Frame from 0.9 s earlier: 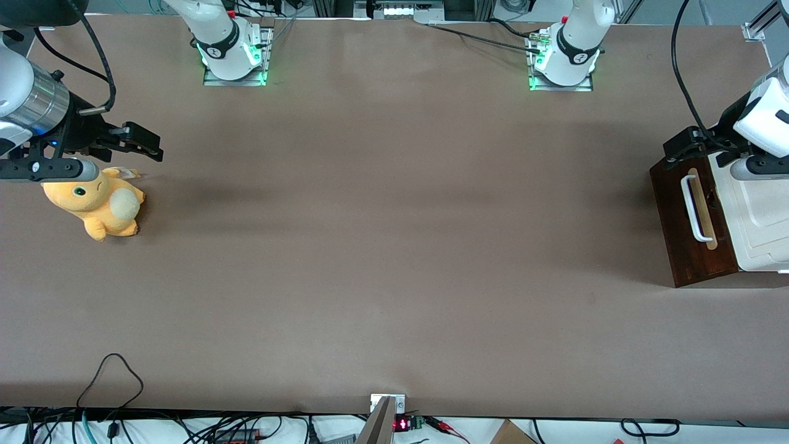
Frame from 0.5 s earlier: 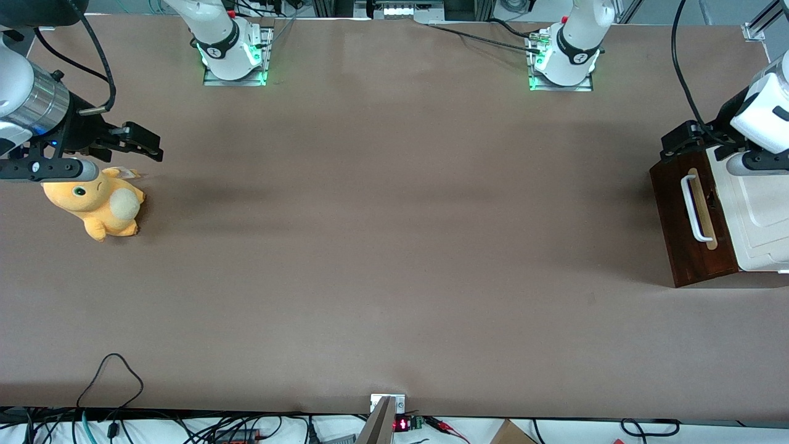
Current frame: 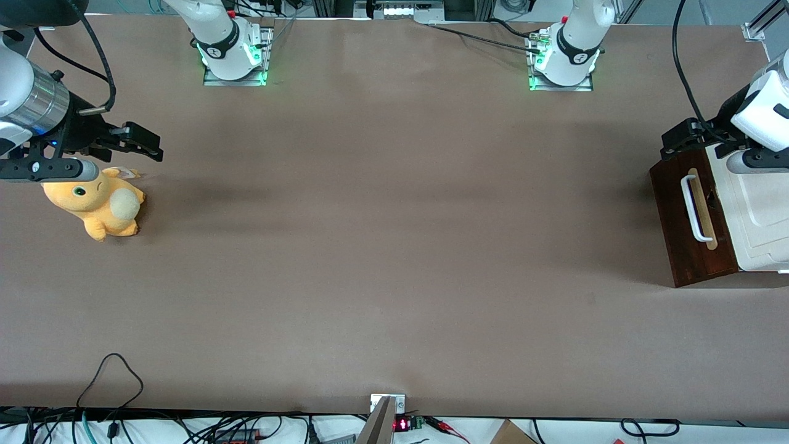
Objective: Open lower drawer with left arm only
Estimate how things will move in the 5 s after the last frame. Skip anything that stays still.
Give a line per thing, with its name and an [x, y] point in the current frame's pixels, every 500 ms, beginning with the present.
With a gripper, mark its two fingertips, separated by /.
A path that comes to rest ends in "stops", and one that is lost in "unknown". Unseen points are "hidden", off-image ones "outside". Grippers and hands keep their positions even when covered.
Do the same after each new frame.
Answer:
gripper: [664, 155]/[715, 154] [664, 155]/[714, 153] [653, 158]/[711, 153] [645, 166]/[691, 154] [642, 177]/[679, 166] [656, 191]/[688, 183] [662, 202]/[692, 194] [675, 204]/[704, 196] [683, 206]/[709, 199] [694, 205]/[703, 203] [694, 205]/[700, 204]

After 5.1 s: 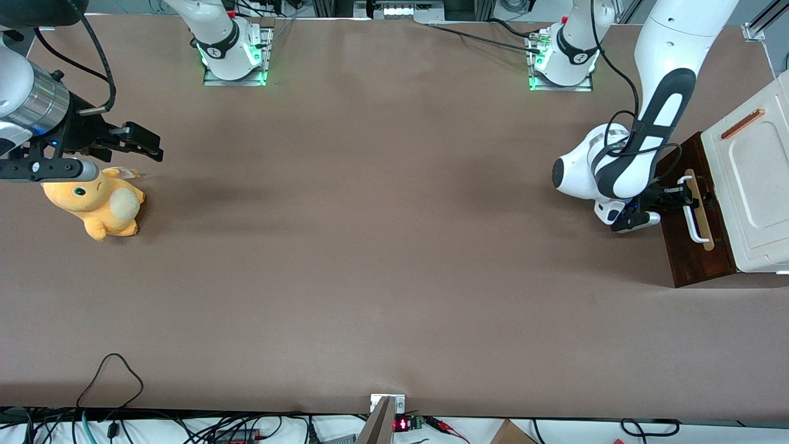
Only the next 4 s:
wooden drawer with white handle: [740, 208] [719, 208] [700, 208] [692, 208] stops
gripper: [692, 206]/[699, 204] [673, 207]/[679, 206] [652, 208]/[658, 206] [641, 208]/[651, 205] [616, 205]/[647, 194] [587, 190]/[629, 175] [611, 169]/[665, 160] [654, 150]/[711, 148] [679, 152]/[732, 150]

